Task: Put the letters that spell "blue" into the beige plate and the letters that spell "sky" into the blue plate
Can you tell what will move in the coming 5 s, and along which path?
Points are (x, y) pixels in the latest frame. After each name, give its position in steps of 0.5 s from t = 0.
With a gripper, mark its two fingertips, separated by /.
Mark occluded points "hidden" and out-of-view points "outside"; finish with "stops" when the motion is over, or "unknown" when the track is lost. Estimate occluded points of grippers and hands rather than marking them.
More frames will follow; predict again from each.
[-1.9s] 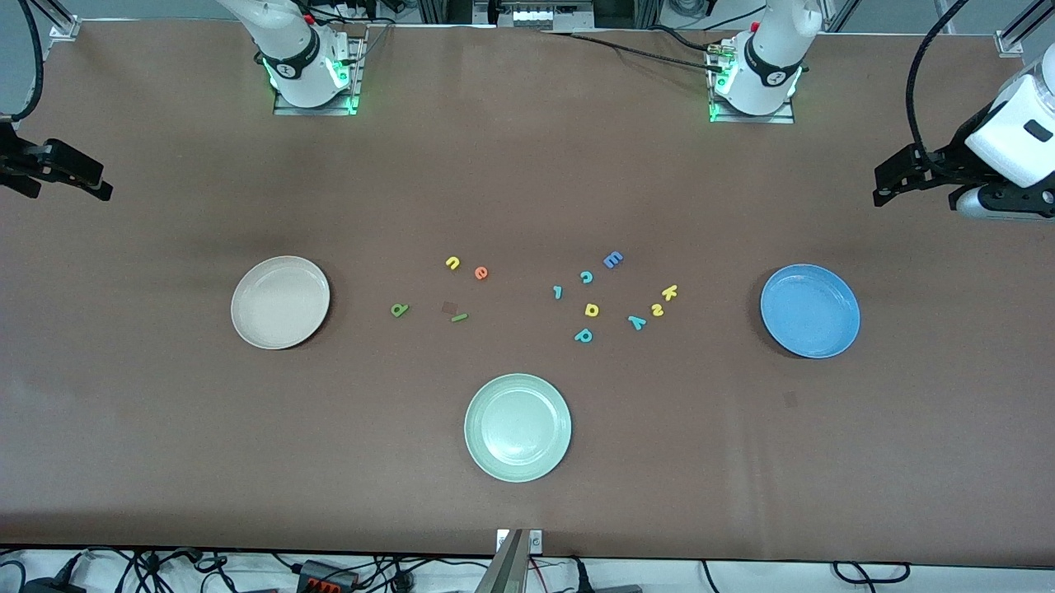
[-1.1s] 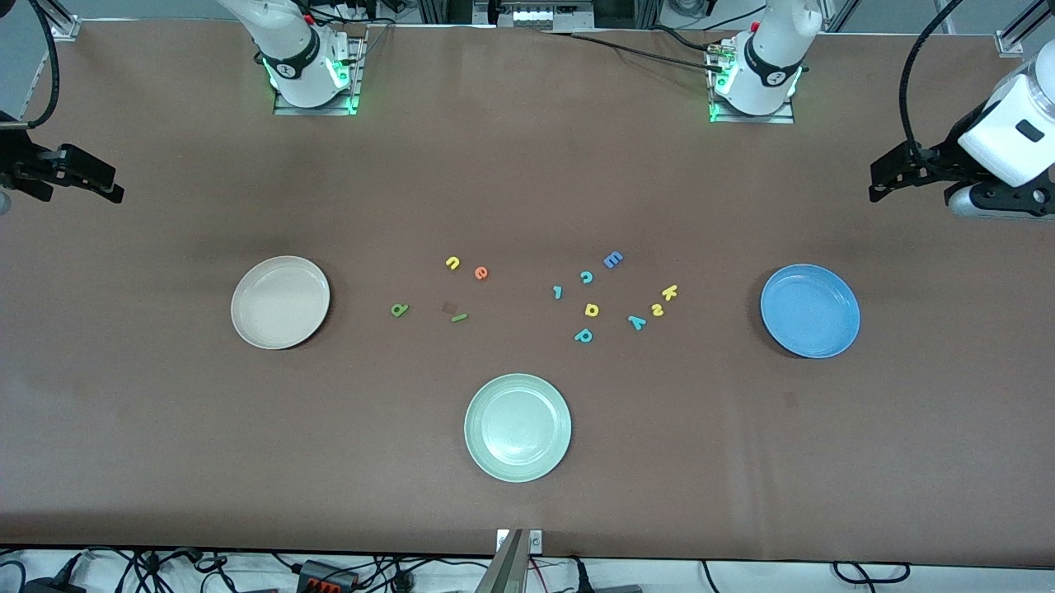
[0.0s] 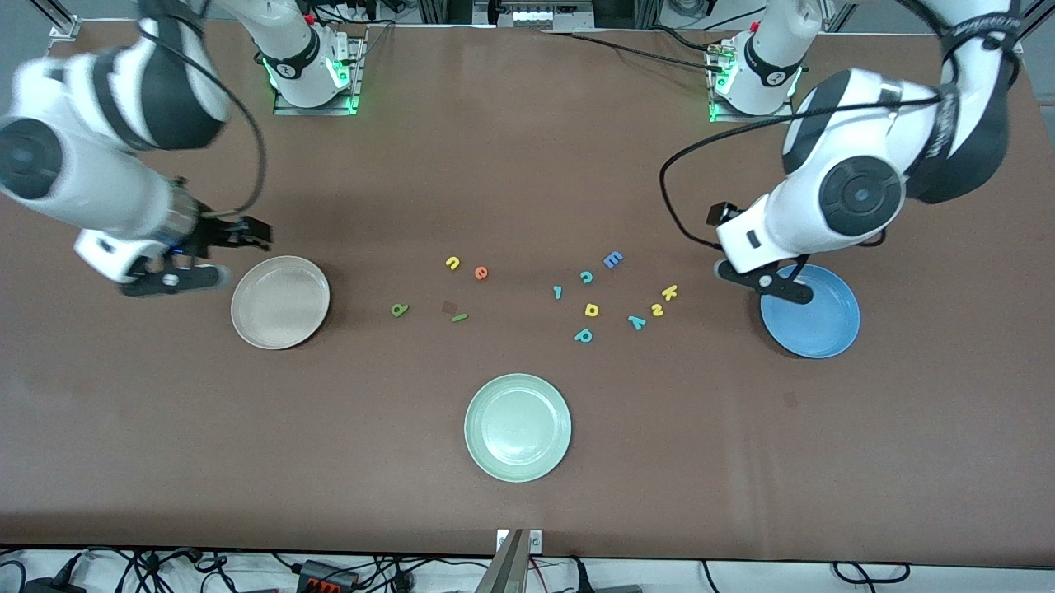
yellow letter k: (669, 292) (669, 292) (669, 292) (669, 292) hidden hidden hidden hidden hidden hidden (788, 311)
robot's left gripper: (722, 227)/(775, 243) (698, 260)/(740, 286) (665, 269)/(694, 302) (658, 276)/(683, 309) (666, 288)/(676, 304) (672, 294)/(678, 302) (743, 294)/(752, 302) (802, 304)/(813, 309) (774, 301)/(804, 315) (697, 305)/(743, 306) (660, 315)/(702, 312)
robot's right gripper: (214, 254)/(269, 247) (307, 264)/(355, 269) (353, 284)/(392, 302) (381, 292)/(410, 307) (379, 298)/(407, 314) (384, 303)/(408, 316) (389, 306)/(406, 316) (393, 310)/(403, 316) (350, 324)/(362, 329) (273, 307)/(285, 310) (259, 303)/(283, 309)

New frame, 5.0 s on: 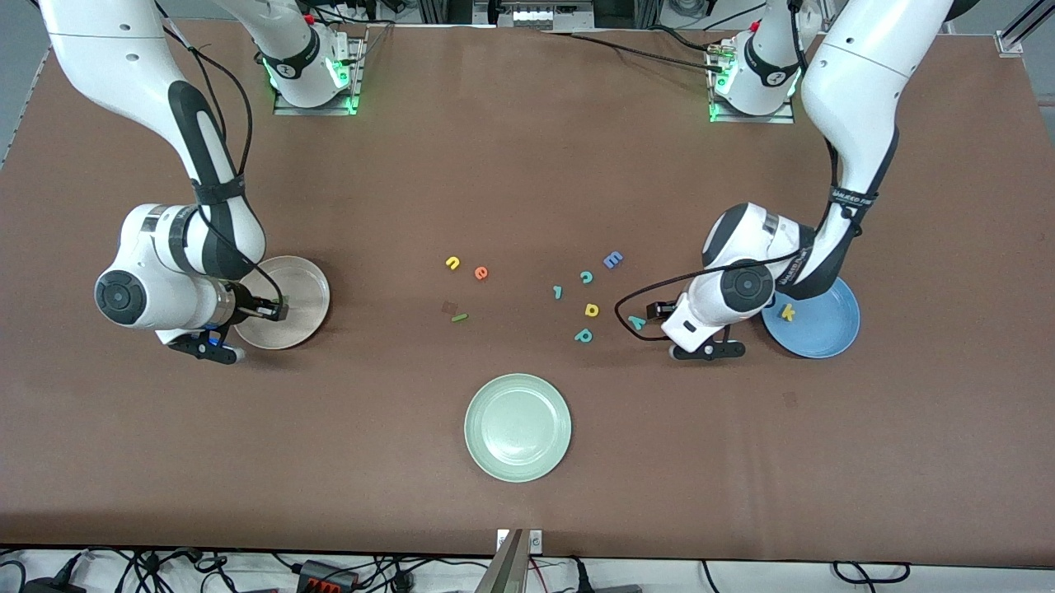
green letter l: (460, 316) (460, 316) (460, 316) (460, 316) hidden hidden hidden hidden hidden hidden (295, 295)
robot's left gripper: (660, 315)/(702, 312) (652, 314)/(677, 313) (659, 315)/(671, 315) (665, 312)/(667, 312) (682, 309)/(687, 309) (650, 296)/(675, 294) (646, 294)/(668, 293) (652, 293)/(662, 293) (659, 297)/(668, 296) (758, 302)/(768, 301) (809, 301)/(831, 301)
robot's right gripper: (259, 303)/(283, 310) (320, 318)/(364, 327) (378, 315)/(417, 334) (412, 313)/(437, 347) (443, 310)/(462, 346) (452, 308)/(468, 340) (457, 314)/(466, 334) (460, 322)/(462, 327) (440, 327)/(443, 331) (336, 321)/(340, 324) (286, 298)/(290, 300)

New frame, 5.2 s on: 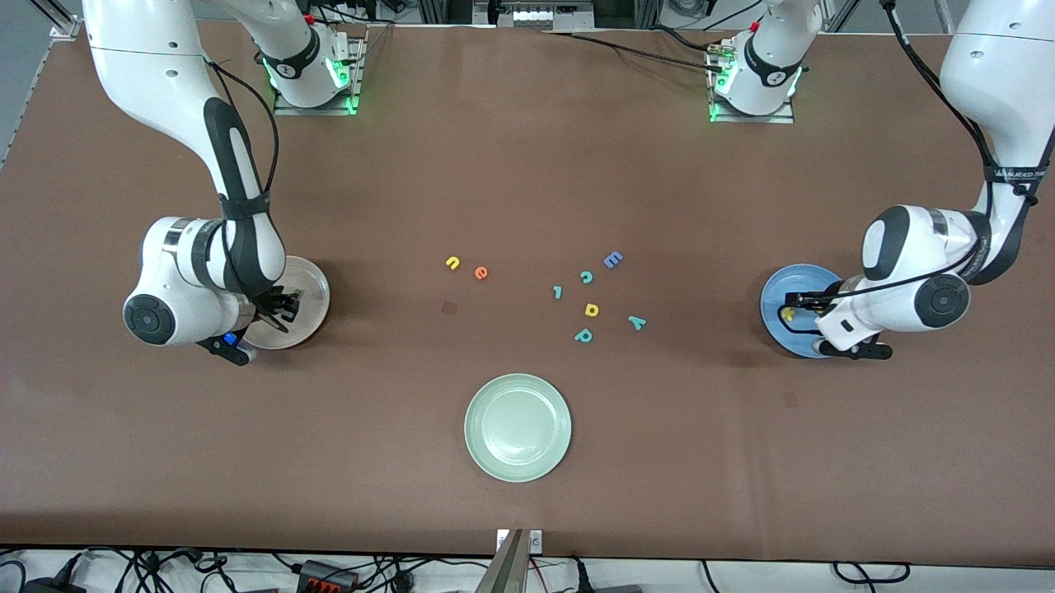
robot's left gripper: (793, 301)/(827, 303) (716, 311)/(762, 313) (677, 330)/(713, 308) (669, 332)/(701, 305) (643, 336)/(671, 307) (633, 333)/(659, 309) (640, 327)/(649, 320) (643, 325)/(646, 322) (643, 326)/(647, 322) (635, 329)/(653, 307) (623, 320)/(643, 301)
robot's right gripper: (282, 292)/(293, 298) (305, 285)/(348, 299) (373, 270)/(417, 270) (422, 274)/(464, 263) (428, 271)/(466, 255) (434, 277)/(463, 260) (440, 274)/(464, 260) (442, 272)/(461, 261) (444, 266)/(454, 260) (405, 288)/(417, 284) (304, 303)/(316, 301)

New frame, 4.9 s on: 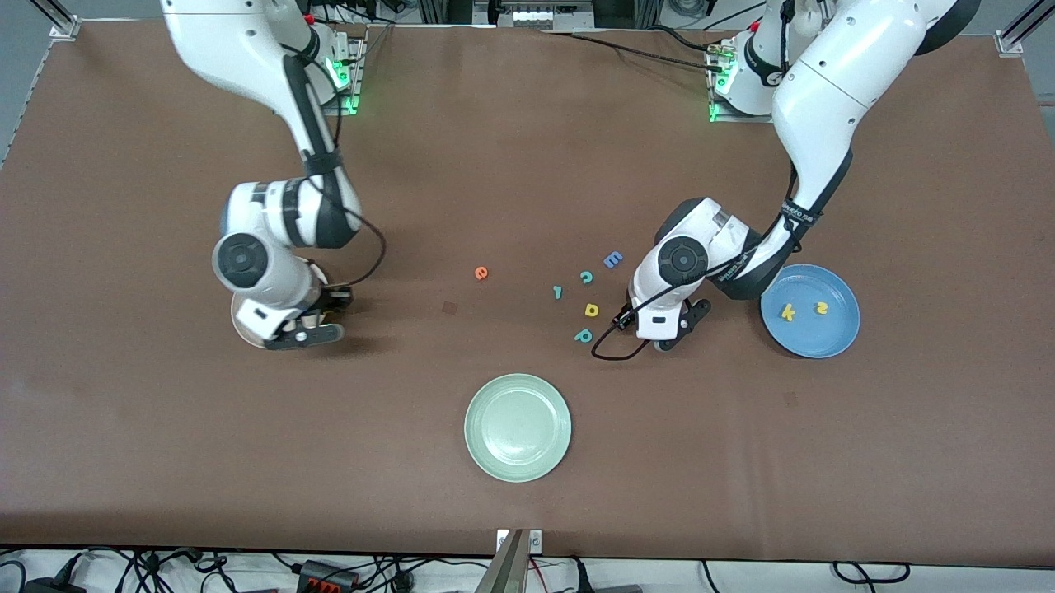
robot's left gripper: (622, 321)/(643, 300) (629, 320)/(643, 308) (631, 320)/(643, 309) (689, 318)/(705, 309) (797, 315)/(816, 310) (797, 293)/(816, 291) (799, 294)/(840, 289) (822, 286)/(880, 288) (878, 258)/(945, 274) (906, 232)/(976, 253) (899, 202)/(975, 217)
robot's right gripper: (323, 310)/(336, 308) (298, 290)/(310, 288) (290, 297)/(327, 292) (392, 293)/(435, 285) (447, 286)/(488, 276) (461, 278)/(501, 269) (473, 278)/(500, 272) (477, 276)/(494, 272) (479, 276)/(491, 273) (408, 300)/(422, 298) (281, 293)/(295, 292)

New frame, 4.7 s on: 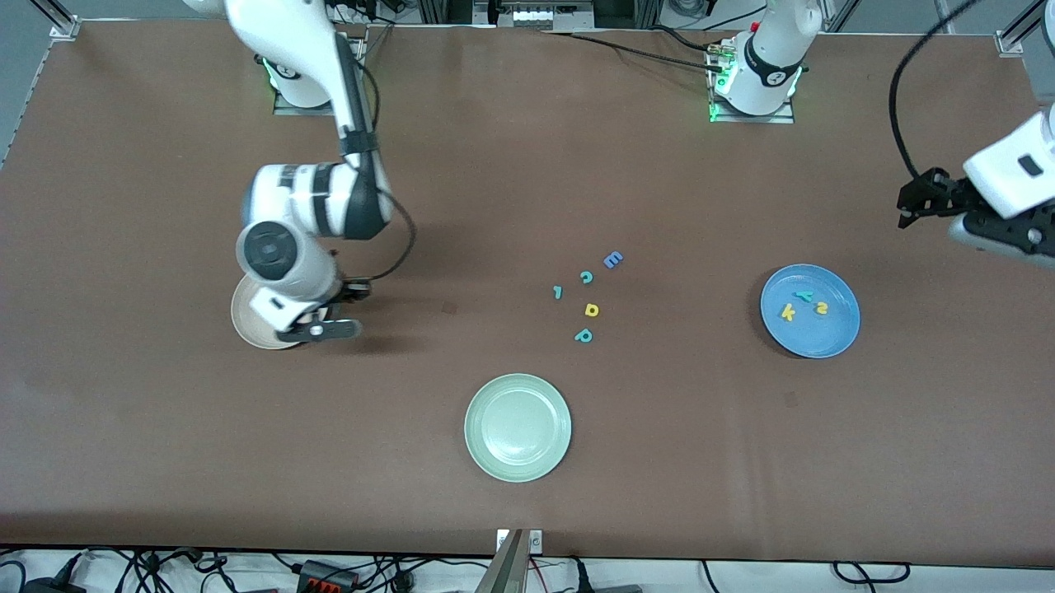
robot's left gripper: (903, 224)/(975, 244) (895, 201)/(967, 214) (894, 206)/(964, 219) (894, 209)/(963, 220) (898, 205)/(968, 211) (894, 209)/(963, 215) stops
robot's right gripper: (336, 299)/(350, 299) (258, 288)/(272, 287) (257, 289)/(282, 287) (215, 295)/(265, 291) (204, 308)/(253, 306) (187, 306)/(236, 309) (83, 280)/(144, 282) (33, 260)/(96, 266) (44, 233)/(107, 238) (58, 220)/(119, 224) (55, 209)/(117, 214)

